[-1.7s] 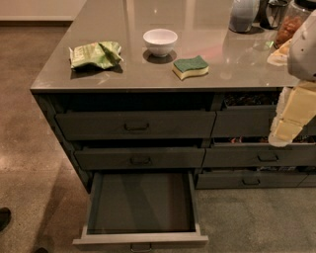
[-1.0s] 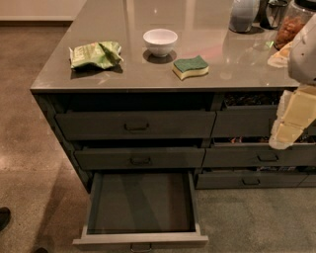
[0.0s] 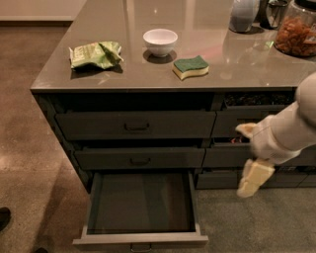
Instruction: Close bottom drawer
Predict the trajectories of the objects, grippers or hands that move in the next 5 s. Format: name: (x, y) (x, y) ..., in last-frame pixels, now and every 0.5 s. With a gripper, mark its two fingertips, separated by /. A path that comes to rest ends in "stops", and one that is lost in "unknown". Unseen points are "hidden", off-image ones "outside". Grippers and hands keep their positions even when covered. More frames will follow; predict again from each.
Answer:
robot gripper with yellow fingers: (236, 128)/(242, 194) (227, 153)/(230, 212) (221, 164)/(225, 221) (217, 171)/(221, 226) (211, 182)/(217, 235) (200, 196)/(207, 245) (193, 207)/(199, 251) (186, 214)/(193, 251) (182, 214)/(188, 251) (178, 214)/(184, 251) (177, 211)/(181, 251)

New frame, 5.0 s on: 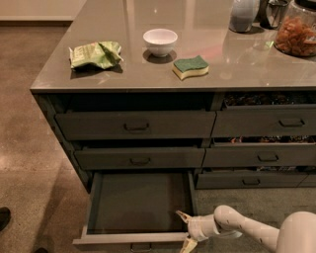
dark grey drawer with handle: (141, 210) (141, 210) (141, 208) (141, 205) (141, 203) (141, 203) (141, 203) (141, 202) (141, 199) (141, 196) (141, 194)
robot gripper with yellow fingers: (177, 211)/(181, 251) (174, 213)/(178, 251) (172, 218)/(174, 244) (170, 221)/(170, 234) (167, 216)/(167, 228) (167, 202)/(167, 233) (168, 194)/(168, 235) (167, 194)/(167, 231) (164, 201)/(164, 222) (164, 202)/(163, 214) (164, 199)/(163, 210)

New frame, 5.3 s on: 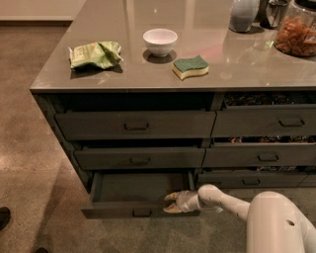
dark grey drawer with handle: (141, 194) (141, 192) (141, 190) (141, 190) (141, 188) (141, 186) stops
robot gripper with yellow fingers: (164, 198)/(163, 210) (166, 192)/(164, 209) (169, 177)/(164, 214) (167, 178)/(163, 209) (165, 181)/(162, 201) (164, 185)/(163, 192) (166, 183)/(166, 186) (168, 185)/(168, 188) (168, 190)/(168, 193) (167, 191)/(167, 194) (165, 190)/(165, 193)

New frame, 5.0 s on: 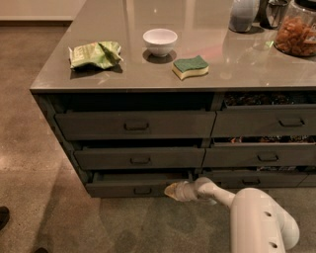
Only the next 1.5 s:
robot gripper with yellow fingers: (165, 190)/(165, 193) (163, 187)/(163, 190) (164, 184)/(164, 187) (165, 182)/(165, 184)

